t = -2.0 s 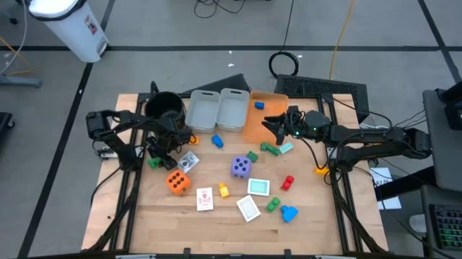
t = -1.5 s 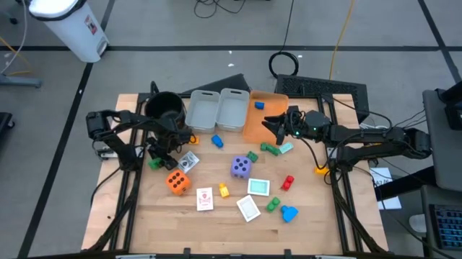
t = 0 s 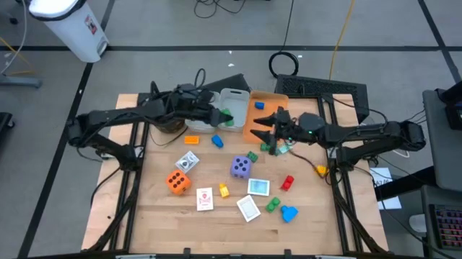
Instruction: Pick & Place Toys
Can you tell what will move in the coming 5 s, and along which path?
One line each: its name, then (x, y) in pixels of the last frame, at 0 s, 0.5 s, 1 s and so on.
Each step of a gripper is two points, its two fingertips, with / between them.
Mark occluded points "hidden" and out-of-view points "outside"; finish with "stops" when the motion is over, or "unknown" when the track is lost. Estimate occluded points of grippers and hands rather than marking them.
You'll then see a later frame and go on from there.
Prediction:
green toy block: (227, 117) (236, 116) (238, 115) (238, 116) (238, 116) (239, 116) (240, 116) (240, 117) (240, 117) (240, 116) (243, 111)
robot's left gripper: (230, 116)/(233, 117) (241, 116)/(244, 117) (242, 114)/(245, 116) (242, 115)/(245, 117) (242, 115)/(245, 117) (243, 116)/(245, 117) (243, 116)/(246, 118) (243, 117)/(245, 118) (243, 117)/(245, 119) (242, 117)/(246, 120) (243, 111)/(245, 116)
robot's right gripper: (250, 129)/(253, 120) (239, 131)/(244, 119) (236, 126)/(243, 115) (236, 124)/(242, 115) (237, 123)/(242, 116) (236, 124)/(242, 116) (236, 124)/(242, 115) (236, 123)/(241, 116) (237, 122)/(241, 117) (237, 121)/(241, 116) (238, 118)/(242, 113)

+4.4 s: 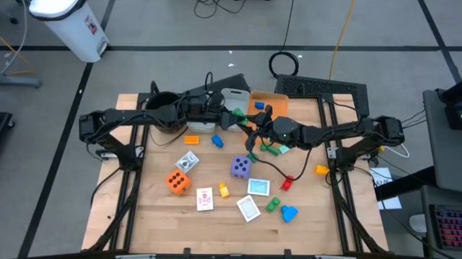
green toy block: (240, 117) (242, 112) (247, 109) (254, 106) (260, 105) (258, 108) (257, 111) stops
robot's left gripper: (243, 117)/(246, 120) (243, 113)/(246, 118) (238, 99)/(240, 102) (230, 88)/(231, 90) (228, 88)/(229, 90) (230, 88)/(230, 92) (230, 89)/(231, 92) stops
robot's right gripper: (237, 122)/(241, 116) (237, 120)/(241, 115) (247, 111)/(251, 106) (252, 111)/(256, 107) (258, 112)/(261, 110) (256, 113)/(260, 110) (257, 118)/(260, 115) (258, 120)/(261, 117) (257, 119)/(261, 116) stops

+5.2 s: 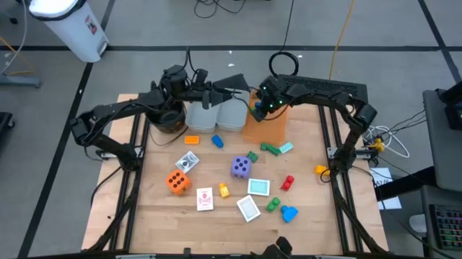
robot's left gripper: (232, 93)/(233, 97) (236, 101)/(236, 106) (235, 129)/(236, 136) (218, 145)/(223, 153) (188, 150)/(196, 159) (180, 150)/(189, 158) (173, 155)/(183, 162) (180, 155)/(191, 166) (180, 151)/(192, 163) (183, 151)/(194, 163) (185, 151)/(197, 163)
robot's right gripper: (254, 115)/(259, 111) (239, 113)/(243, 109) (237, 137)/(239, 132) (249, 136)/(249, 132) stops

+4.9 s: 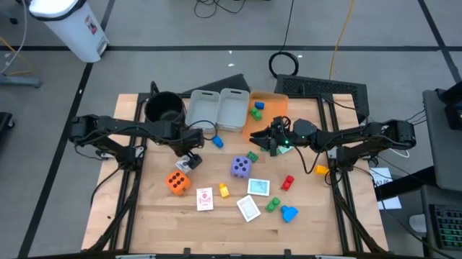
white and navy card box: (188, 162) (188, 162) (188, 162) (184, 158) (183, 157) (183, 157) (183, 157) (183, 157) (183, 157) (183, 157) (191, 150)
robot's left gripper: (184, 151)/(195, 163) (179, 156)/(191, 167) (183, 156)/(194, 168) (182, 155)/(194, 166) (182, 155)/(193, 167) (181, 154)/(192, 167) (178, 154)/(189, 165) (179, 157)/(187, 165) (178, 159)/(183, 164) (179, 160)/(182, 162) (186, 157)/(189, 159)

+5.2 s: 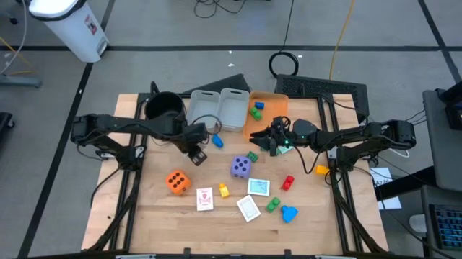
white and navy card box: (196, 145) (219, 135) (225, 138) (228, 141) (231, 140) (233, 139) (234, 139) (234, 138) (234, 138) (236, 131) (239, 124)
robot's left gripper: (195, 151)/(198, 154) (220, 136)/(221, 139) (225, 140)/(226, 143) (230, 145)/(231, 149) (235, 146)/(236, 149) (236, 145)/(236, 149) (237, 145)/(238, 149) (237, 145)/(238, 148) (237, 142)/(238, 146) (236, 138)/(238, 145) (235, 134)/(238, 141)
robot's right gripper: (249, 139)/(250, 135) (248, 139)/(247, 134) (242, 140)/(242, 133) (240, 140)/(240, 134) (241, 142)/(240, 135) (241, 141)/(240, 136) (241, 140)/(240, 136) (240, 139)/(240, 137) (240, 139)/(240, 136) (240, 137)/(240, 135) (244, 127)/(244, 125)

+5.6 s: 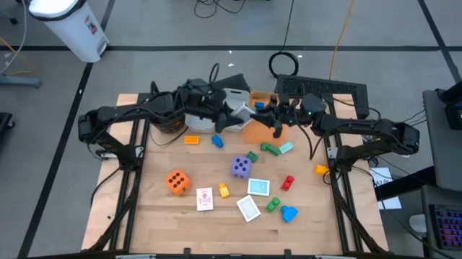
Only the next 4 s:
white and navy card box: (243, 115) (244, 109) (245, 102) (246, 101) (247, 100) (247, 99) (248, 97) (241, 87) (234, 81)
robot's left gripper: (242, 117)/(244, 122) (244, 110)/(246, 115) (246, 108)/(248, 113) (247, 103)/(248, 107) (247, 104)/(248, 106) (248, 102)/(248, 104) (249, 101)/(249, 103) (243, 89)/(243, 91) (235, 77)/(235, 78)
robot's right gripper: (251, 113)/(250, 111) (252, 106)/(252, 104) (254, 102)/(254, 100) (254, 101)/(254, 99) (255, 99)/(255, 97) (257, 95)/(257, 92) (260, 94)/(259, 88) (266, 84)/(265, 79) (263, 91)/(262, 85)

